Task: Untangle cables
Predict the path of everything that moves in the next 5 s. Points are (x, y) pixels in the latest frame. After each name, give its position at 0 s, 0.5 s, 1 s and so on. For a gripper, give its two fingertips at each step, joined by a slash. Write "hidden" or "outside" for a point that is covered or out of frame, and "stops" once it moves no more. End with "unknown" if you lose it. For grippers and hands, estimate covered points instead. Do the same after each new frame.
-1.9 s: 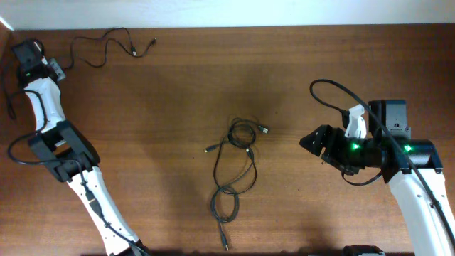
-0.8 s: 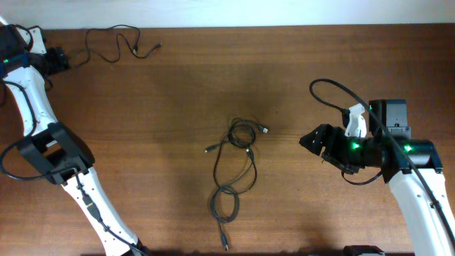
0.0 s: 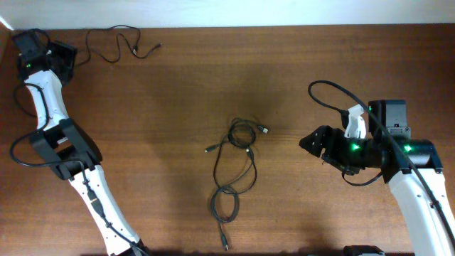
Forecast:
thin wavy black cable: (110, 46) (110, 46) (110, 46) (110, 46) (97, 45) (78, 44) (72, 46) (71, 47) (67, 49) stops
robot's left gripper: (72, 63)/(76, 47) (48, 56)/(51, 52) (51, 69)/(70, 66) (61, 60)/(79, 60) (55, 44)/(55, 44) (3, 42)/(40, 42) (65, 32)/(93, 26) (80, 54)/(86, 53) (47, 71)/(76, 62) (52, 24)/(77, 6) (207, 79)/(225, 71)
robot's right gripper: (301, 143)/(321, 156) (301, 144)/(321, 156) (301, 143)/(321, 155) (301, 143)/(321, 155) (301, 143)/(321, 155) (301, 143)/(321, 156) (301, 143)/(321, 156) (301, 144)/(321, 156) (301, 147)/(321, 159) (298, 149)/(324, 164) (298, 156)/(324, 171)

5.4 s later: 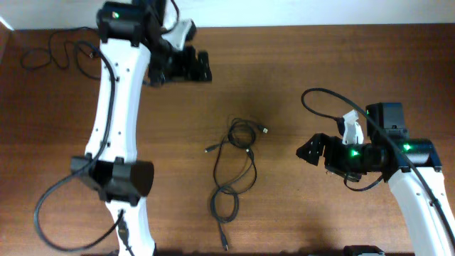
long thin black USB cable: (238, 147) (238, 147) (238, 147) (238, 147) (237, 142) (238, 122) (279, 128) (272, 114) (269, 112) (260, 101) (250, 89)
thick coiled dark cable: (230, 197) (230, 197) (230, 197) (230, 197) (229, 189) (230, 154) (259, 151) (256, 151) (240, 137) (247, 143) (254, 149)
robot's left gripper: (181, 83)/(213, 81) (215, 143)/(235, 146) (203, 160)/(221, 164) (212, 157)/(222, 159) (217, 160)/(217, 160) (227, 112)/(227, 112) (280, 105)/(280, 105) (256, 76)/(256, 76) (264, 84)/(264, 84) (283, 88)/(283, 88) (239, 52)/(239, 52)
robot's right gripper: (298, 153)/(324, 165) (298, 156)/(324, 169) (298, 156)/(324, 168) (298, 148)/(324, 159) (295, 150)/(321, 163) (293, 150)/(317, 164) (284, 138)/(303, 149) (291, 142)/(315, 154) (280, 131)/(289, 134) (286, 124)/(305, 136) (288, 129)/(307, 142)

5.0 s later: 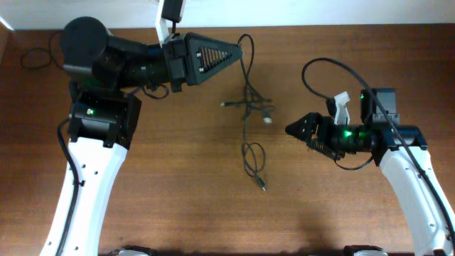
long thin black USB cable: (250, 89) (280, 112) (284, 120) (280, 122) (283, 121) (273, 96) (224, 92) (231, 98) (153, 128) (258, 128) (281, 100)
thick coiled dark cable: (254, 149) (270, 165) (270, 174) (268, 177) (272, 178) (274, 162) (247, 139) (260, 129) (217, 127) (259, 145) (262, 140)
robot's left gripper: (239, 52)/(239, 52) (279, 92)/(279, 92) (279, 88)/(279, 88) (279, 89)/(279, 89) (279, 89)/(279, 89) (241, 48)/(241, 48) (159, 42)/(159, 42) (136, 86)/(136, 86) (129, 89)/(129, 89) (242, 84)/(242, 84) (262, 22)/(262, 22)
robot's right gripper: (288, 129)/(307, 142) (297, 114)/(308, 126) (295, 130)/(306, 146) (289, 124)/(300, 138) (275, 148)/(291, 162) (300, 164)/(304, 166) (301, 145)/(302, 145) (343, 107)/(343, 107) (388, 107)/(394, 110) (349, 104)/(367, 113) (308, 104)/(324, 110)

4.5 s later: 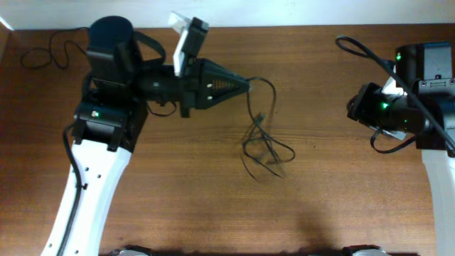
long thin black USB cable: (264, 128) (282, 98) (278, 99) (276, 96) (260, 96) (242, 94) (264, 100) (292, 119) (309, 122) (301, 125) (287, 117)
thick coiled dark cable: (262, 146) (262, 139) (258, 141) (261, 140) (278, 134) (303, 123) (318, 120) (295, 134) (299, 132) (318, 114) (318, 114)
robot's left gripper: (246, 84)/(246, 84) (263, 22)/(263, 22) (259, 22)/(259, 22) (250, 10)/(250, 10) (248, 10)/(248, 10) (130, 61)/(130, 61) (135, 74)/(139, 71) (173, 74)/(183, 72) (182, 74)/(196, 73) (186, 74)/(200, 73) (241, 94)/(261, 80)
robot's right gripper: (349, 105)/(366, 114) (301, 104)/(317, 110) (282, 116)/(301, 121) (311, 134)/(342, 137) (333, 146)/(334, 146) (362, 123)/(362, 123) (376, 88)/(377, 88) (352, 21)/(352, 21) (349, 29)/(349, 29) (322, 52)/(322, 52) (288, 48)/(288, 48)

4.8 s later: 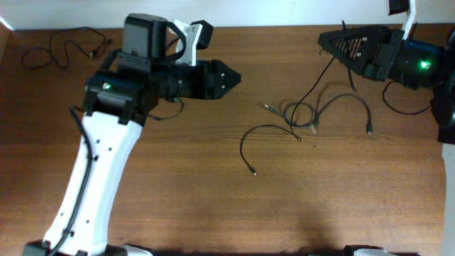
long thin black USB cable: (295, 117) (277, 117) (257, 121) (248, 124) (246, 124) (238, 116) (219, 112) (221, 108) (223, 74) (215, 60) (205, 67)
robot's left gripper: (222, 78)/(239, 77) (245, 101)/(263, 78) (263, 113)/(276, 84) (256, 102)/(263, 85) (245, 96)/(251, 82) (239, 83)/(239, 83) (222, 41)/(222, 41) (232, 16)/(232, 16) outside outside outside
robot's right gripper: (318, 41)/(318, 41) (273, 53)/(273, 53) (241, 63)/(241, 63) (242, 65)/(242, 65) (242, 66)/(242, 66) (248, 87)/(252, 83) (283, 107)/(325, 103) (244, 101)/(276, 96) (215, 91)/(250, 93) (221, 77)/(257, 83) (201, 78)/(239, 87)

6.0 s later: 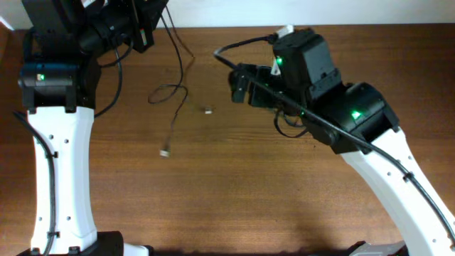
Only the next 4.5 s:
long thin black USB cable: (176, 82) (184, 82) (179, 83) (176, 82) (175, 80) (173, 78) (178, 64) (181, 77) (161, 89) (142, 102)
robot's left gripper: outside outside outside outside outside outside outside (137, 23)/(137, 23) (156, 12)/(156, 12) (136, 31)/(136, 31)
robot's right gripper: (230, 77)/(270, 80) (198, 92)/(236, 92) (186, 92)/(222, 94) (157, 94)/(195, 100) (165, 85)/(201, 95) (173, 74)/(213, 82) (177, 89)/(186, 90) (274, 104)/(298, 108) (284, 100)/(329, 112) (283, 104)/(327, 115)

